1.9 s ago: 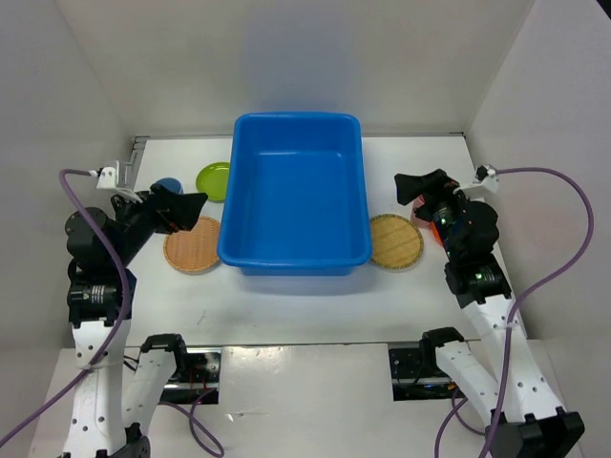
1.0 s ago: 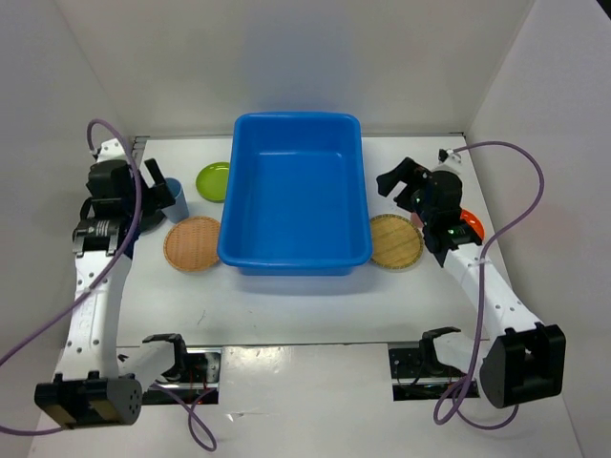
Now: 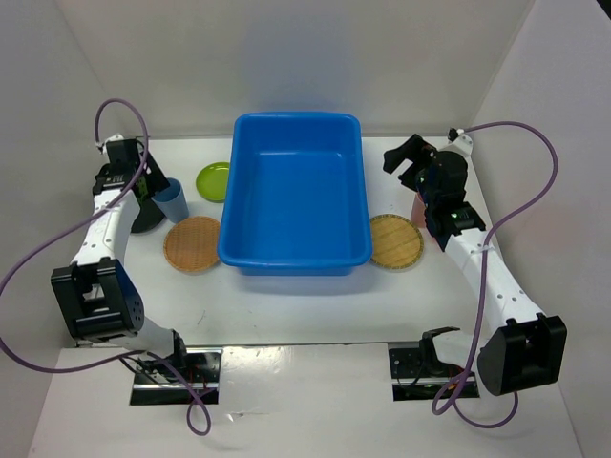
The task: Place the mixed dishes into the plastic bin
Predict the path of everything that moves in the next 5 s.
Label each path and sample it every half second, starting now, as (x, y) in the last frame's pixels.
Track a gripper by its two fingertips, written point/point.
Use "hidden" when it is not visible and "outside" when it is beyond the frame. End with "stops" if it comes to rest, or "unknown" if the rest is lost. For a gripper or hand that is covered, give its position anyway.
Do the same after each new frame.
blue cup: (171, 200) (168, 195) (164, 184) (164, 154) (236, 176) (294, 203) (315, 219) (336, 235) stops
pink cup: (429, 204) (429, 204) (429, 204) (429, 204) (429, 204) (429, 204) (429, 204) (429, 204) (431, 202) (427, 190) (385, 176)
robot's left gripper: (130, 201)/(158, 185) (141, 207)/(161, 195) (154, 202)/(154, 202) (147, 156)/(147, 156) (238, 160)/(238, 160) (297, 202)/(297, 202) (318, 216)/(318, 216) (326, 230)/(326, 230) (316, 230)/(335, 240) (312, 198)/(341, 213) (239, 162)/(276, 167)
robot's right gripper: (388, 153)/(414, 168) (389, 152)/(415, 168) (406, 149)/(430, 167) (436, 153)/(460, 176) (443, 174)/(467, 197) (436, 193)/(459, 216) (435, 201)/(458, 223) (440, 204)/(458, 224) (445, 211)/(448, 213) (445, 200)/(446, 201) (411, 160)/(413, 161)

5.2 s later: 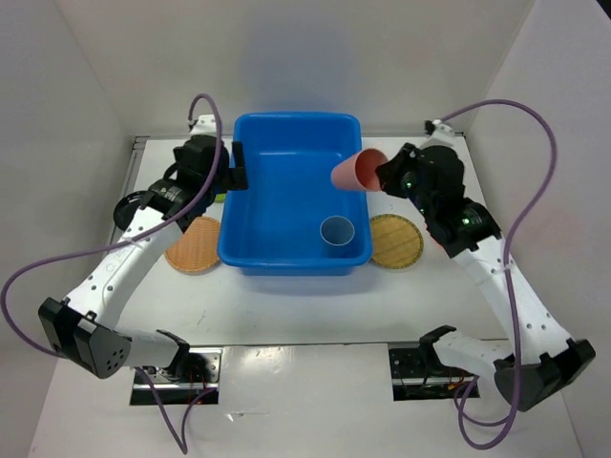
pink cup: (360, 170) (341, 203) (344, 213) (340, 221) (336, 228) stops
brown wicker plate: (194, 244) (194, 244) (194, 244) (194, 244) (194, 244) (194, 244) (195, 243) (199, 235) (190, 234) (176, 195) (195, 162)
robot's left gripper: (204, 175)/(240, 172) (153, 188)/(187, 176) (141, 202)/(173, 187) (138, 224)/(159, 199) (154, 263)/(169, 235) (163, 271)/(172, 243) (171, 272)/(182, 249) (180, 253)/(182, 249) (170, 244)/(170, 244) (155, 225)/(155, 225) (151, 149)/(151, 149)
robot's right gripper: (379, 168)/(380, 169) (360, 201)/(361, 201) (360, 208)/(361, 208) (355, 214)/(356, 215) (341, 215)/(359, 215) (334, 206)/(367, 207) (333, 201)/(366, 202) (333, 202)/(366, 203) (331, 203)/(364, 204) (334, 176)/(366, 179) (362, 173)/(392, 184)

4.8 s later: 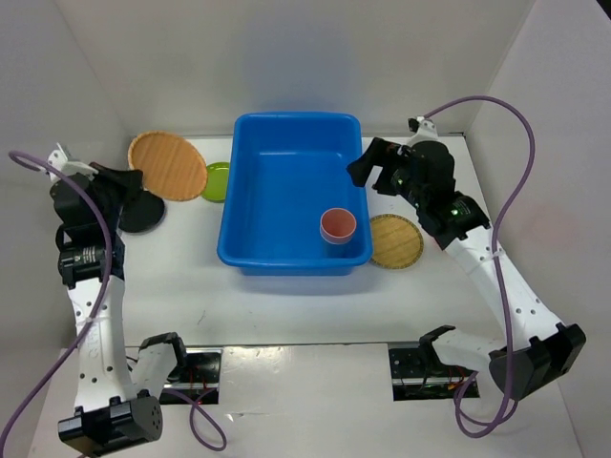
brown wicker plate: (168, 166) (237, 156) (286, 143) (308, 160) (304, 167) (304, 172) stops
yellow bamboo plate: (393, 241) (393, 241) (393, 241) (393, 241) (393, 241) (393, 241) (393, 241) (393, 241) (389, 237) (386, 225) (397, 223)
robot's left gripper: (140, 171)/(140, 171) (210, 149)/(210, 149) (263, 136)/(263, 136) (288, 163)/(288, 163) (283, 171)/(283, 171) (281, 185)/(294, 162) (265, 163)/(281, 141) (248, 164)/(262, 141) (237, 164)/(250, 140) (234, 164)/(246, 140) (233, 161)/(248, 141)
robot's right gripper: (350, 166)/(380, 172) (389, 183)/(416, 200) (392, 199)/(418, 218) (401, 210)/(422, 233) (400, 242)/(414, 269) (400, 259)/(411, 286) (398, 266)/(413, 293) (396, 254)/(409, 279) (397, 256)/(402, 263) (402, 244)/(402, 244) (416, 234)/(416, 234)

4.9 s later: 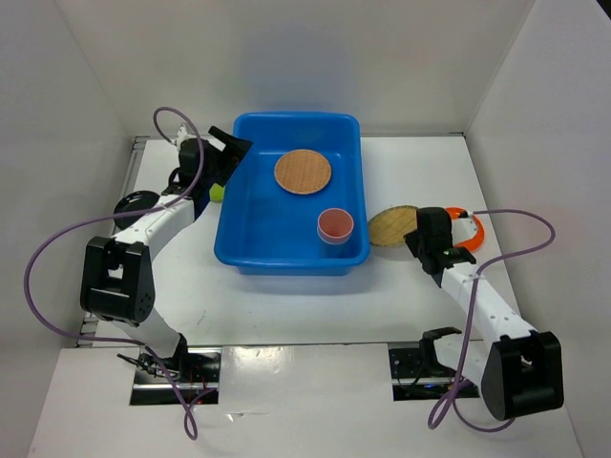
yellow bamboo plate: (396, 226) (402, 210) (402, 184) (385, 152) (344, 128) (312, 134) (310, 154) (304, 158) (300, 158) (301, 164) (302, 168)
robot's left gripper: (235, 164)/(249, 143) (230, 160)/(246, 142) (234, 159)/(251, 143) (238, 166)/(255, 150) (219, 162)/(235, 146) (207, 168)/(224, 153) (206, 174)/(223, 158) (206, 177)/(223, 162) (205, 183)/(222, 167) (205, 192)/(223, 175) (203, 197)/(221, 180)
robot's right gripper: (412, 237)/(412, 237) (419, 224)/(419, 224) (422, 204)/(422, 204) (407, 174)/(407, 174) (366, 131)/(366, 131) (334, 134)/(334, 134) (328, 153)/(328, 153) (323, 153)/(323, 153) (320, 151)/(320, 151) (322, 159)/(324, 159) (319, 162)/(335, 165)

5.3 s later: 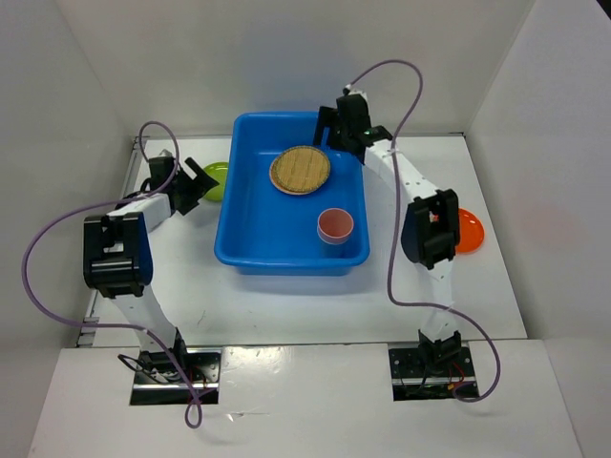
green plate: (220, 181) (220, 181) (220, 180) (207, 162) (217, 132) (269, 131) (296, 158) (298, 168) stops
orange plate: (457, 230) (457, 230) (457, 230) (457, 230) (457, 230) (457, 230) (457, 230) (457, 230) (457, 229) (456, 227) (429, 206)
robot's left gripper: (198, 201)/(217, 183) (196, 200)/(210, 179) (200, 194)/(207, 180) (201, 187)/(201, 187) (173, 112)/(173, 112) (254, 140)/(254, 140) (285, 156)/(285, 156) (267, 165)/(285, 159) (261, 145)/(288, 139) (206, 145)/(232, 135) (178, 189)/(198, 171)
robot's right gripper: (315, 139)/(343, 144) (349, 111)/(381, 121) (367, 158)/(395, 173) (406, 191)/(425, 217) (447, 218)/(451, 250) (445, 237)/(449, 268) (445, 237)/(450, 268) (444, 235)/(449, 264) (443, 237)/(447, 260) (446, 242)/(447, 248) (443, 232)/(443, 232)

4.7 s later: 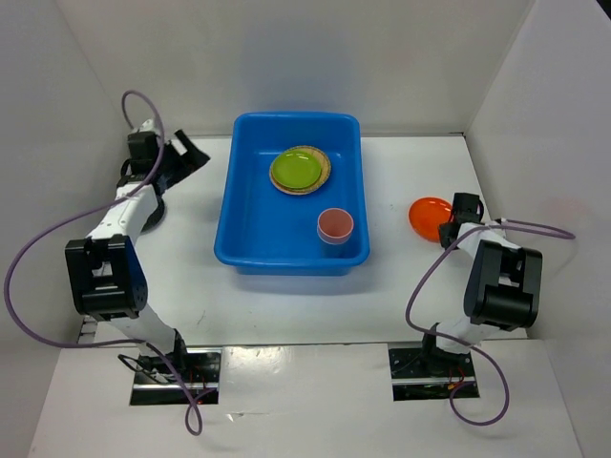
orange plate: (434, 219) (423, 193) (376, 138) (327, 125) (301, 146) (296, 163) (298, 168) stops
black plate: (139, 212) (139, 212) (139, 212) (139, 212) (139, 212) (139, 212) (139, 212) (139, 212) (140, 209) (157, 197) (193, 114)
robot's left gripper: (186, 171)/(208, 157) (180, 209)/(197, 188) (155, 216)/(168, 190) (150, 233)/(161, 205) (147, 239)/(157, 210) (145, 241)/(152, 212) (145, 255)/(149, 226) (141, 244)/(143, 217) (142, 230)/(141, 225) (147, 217)/(147, 217) (163, 115)/(163, 115)
robot's right gripper: (445, 240)/(445, 240) (440, 209)/(440, 209) (401, 149)/(401, 149) (350, 130)/(350, 130) (318, 148)/(318, 148) (311, 153)/(328, 157) (323, 117)/(351, 122) (334, 143)/(362, 147) (349, 134)/(378, 139) (357, 138)/(385, 145) (373, 154)/(400, 165)

